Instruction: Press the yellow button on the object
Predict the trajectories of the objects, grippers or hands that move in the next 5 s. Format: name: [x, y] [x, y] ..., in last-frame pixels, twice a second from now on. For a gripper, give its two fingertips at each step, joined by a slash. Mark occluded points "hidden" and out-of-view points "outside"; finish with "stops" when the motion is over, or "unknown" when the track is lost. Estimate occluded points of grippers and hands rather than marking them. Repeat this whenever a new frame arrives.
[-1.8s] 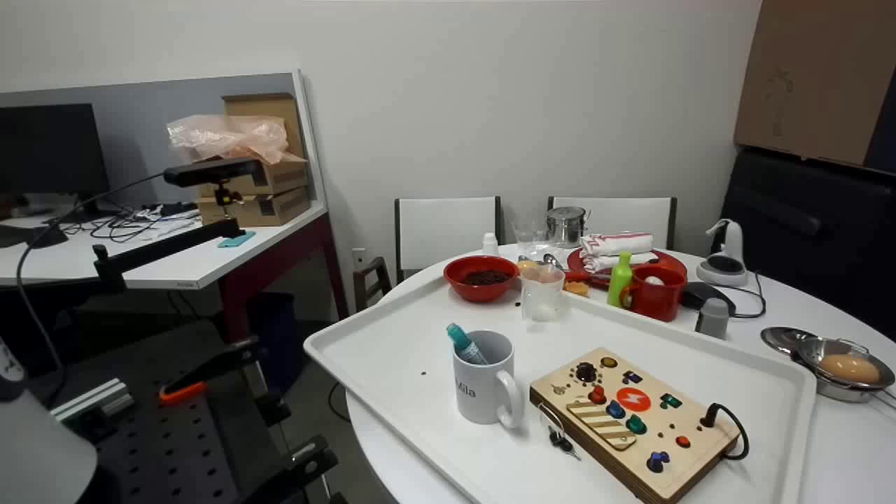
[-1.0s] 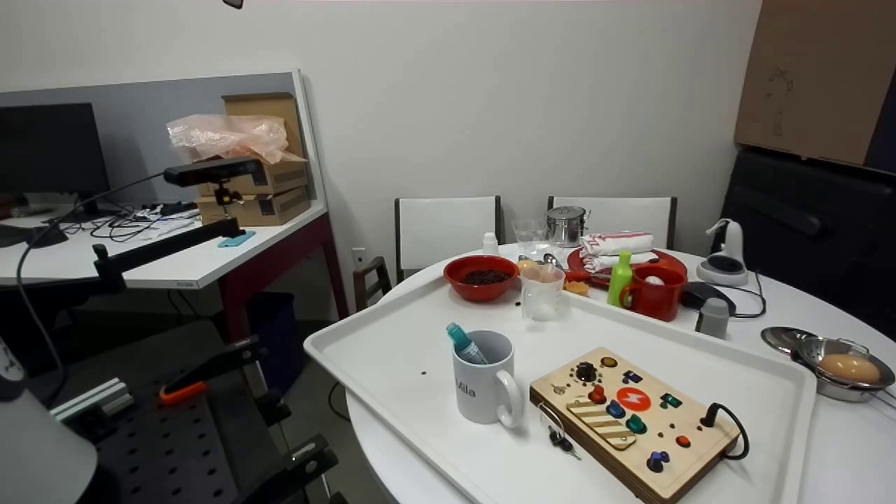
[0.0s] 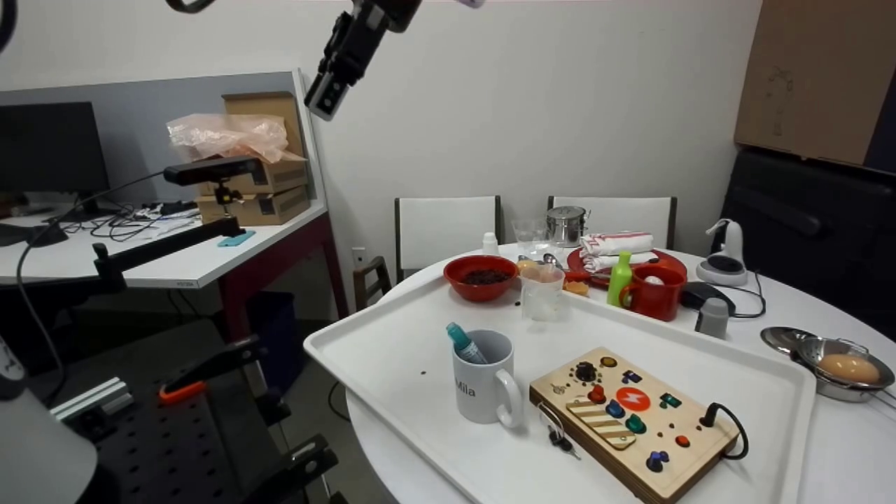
gripper: [321, 118]/[313, 114] [331, 151]/[328, 140] [428, 161]/[413, 144] [491, 171]/[468, 157] [510, 182]/[473, 170] [595, 237]/[539, 229] [625, 263]/[568, 251] [617, 284]/[562, 269] [609, 299]/[570, 289] [604, 311]/[596, 309] [610, 327]/[604, 325]

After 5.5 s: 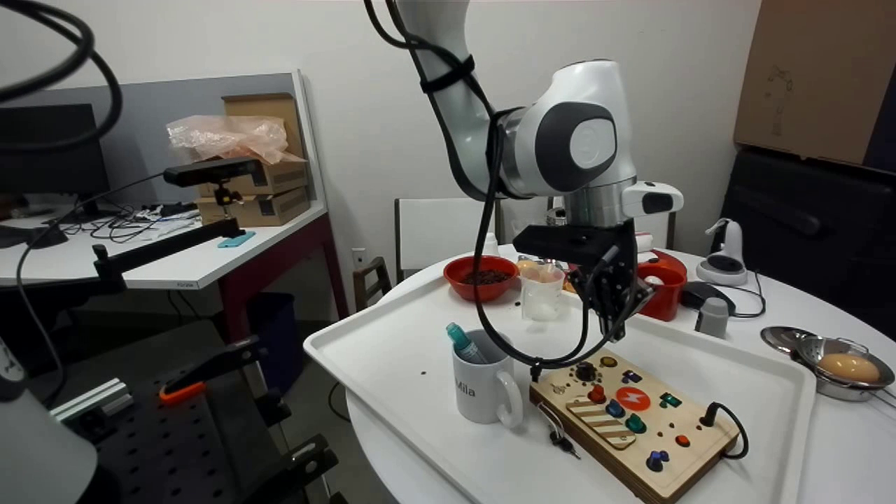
gripper: [616, 340]/[611, 338] [617, 348]/[611, 346] [614, 354]/[609, 352] [612, 355]/[607, 353] [608, 357]/[603, 355] [605, 363]/[600, 361] [605, 363]/[600, 361] [605, 364]/[600, 362] [605, 366]/[600, 363] [593, 329]/[588, 326] [591, 249]/[585, 247]

